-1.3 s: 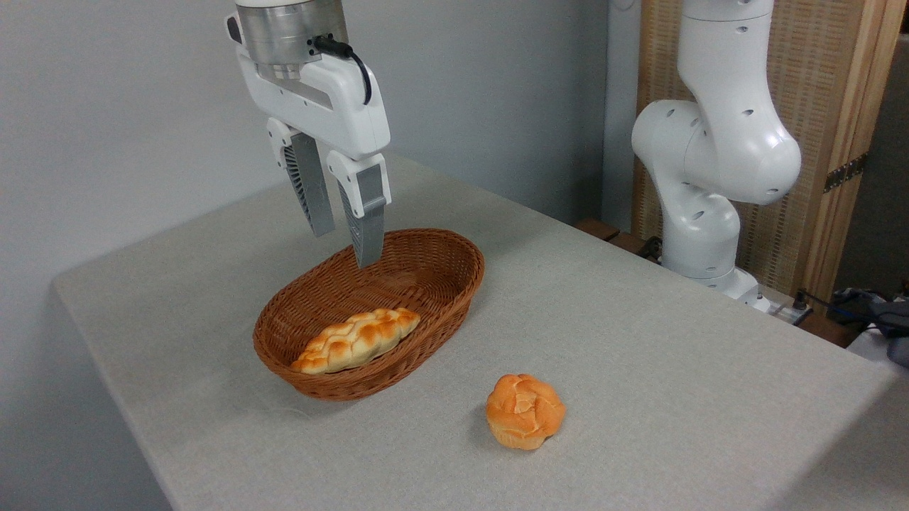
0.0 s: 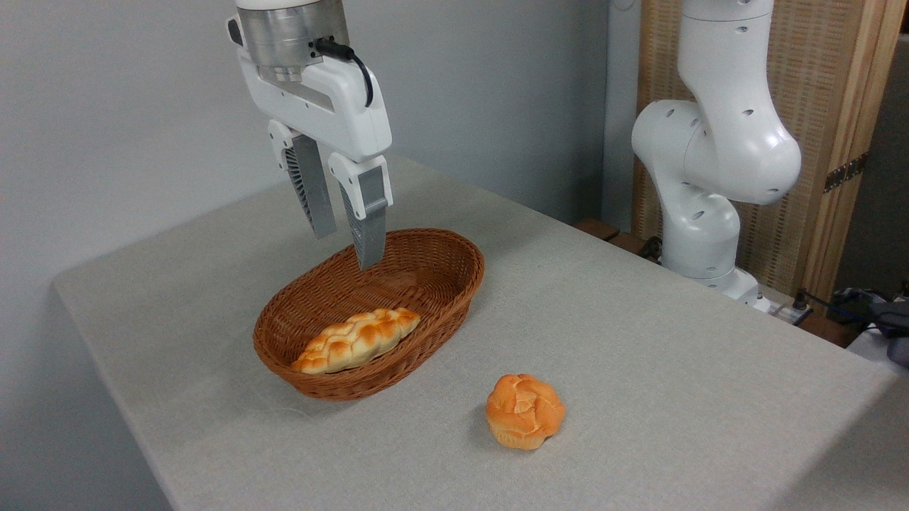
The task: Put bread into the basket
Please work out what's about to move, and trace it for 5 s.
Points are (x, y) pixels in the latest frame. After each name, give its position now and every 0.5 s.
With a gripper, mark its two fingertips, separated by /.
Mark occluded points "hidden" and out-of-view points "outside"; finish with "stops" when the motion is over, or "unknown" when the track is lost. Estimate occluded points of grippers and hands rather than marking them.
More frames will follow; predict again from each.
round orange bread roll: (525, 412) (525, 412) (525, 412) (525, 412) (525, 412) (525, 413) (522, 411) (516, 407) (506, 392) (495, 375) (439, 276)
white gripper with gray fingers: (325, 234)/(369, 265) (364, 238)/(409, 271) (403, 242)/(449, 276) (447, 313)/(495, 349) (480, 356)/(528, 393) (505, 379)/(553, 415) (512, 391)/(560, 421) (510, 391)/(553, 422) (502, 374)/(537, 402) (493, 355)/(519, 377) (439, 262)/(459, 276)

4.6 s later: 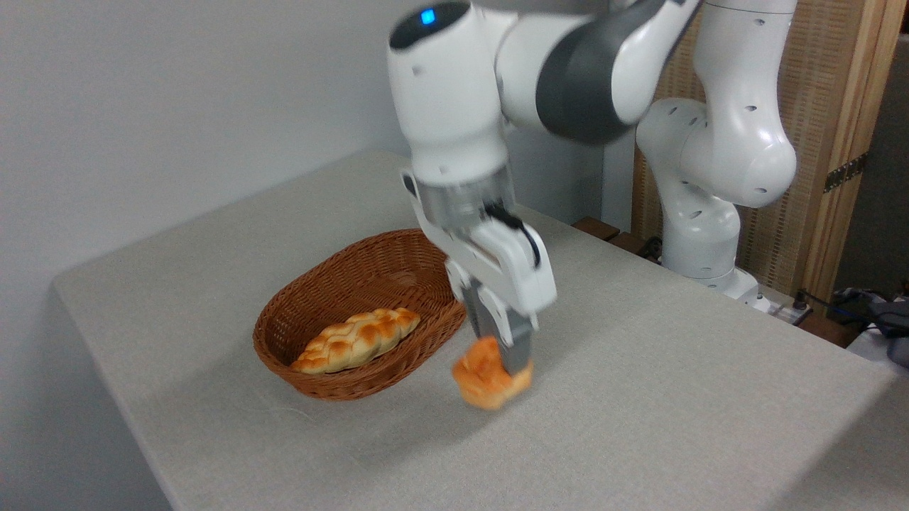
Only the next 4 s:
round orange bread roll: (493, 372) (425, 252) (414, 242) (417, 248) (420, 259) (424, 273) (428, 287) stops
white gripper with gray fingers: (491, 351)/(516, 372) (426, 239)/(445, 252) (419, 233)/(433, 242) (424, 242)/(437, 250) (403, 235)/(426, 247) (375, 224)/(412, 242) (348, 214)/(398, 237) (320, 221)/(369, 248) (328, 223)/(378, 253)

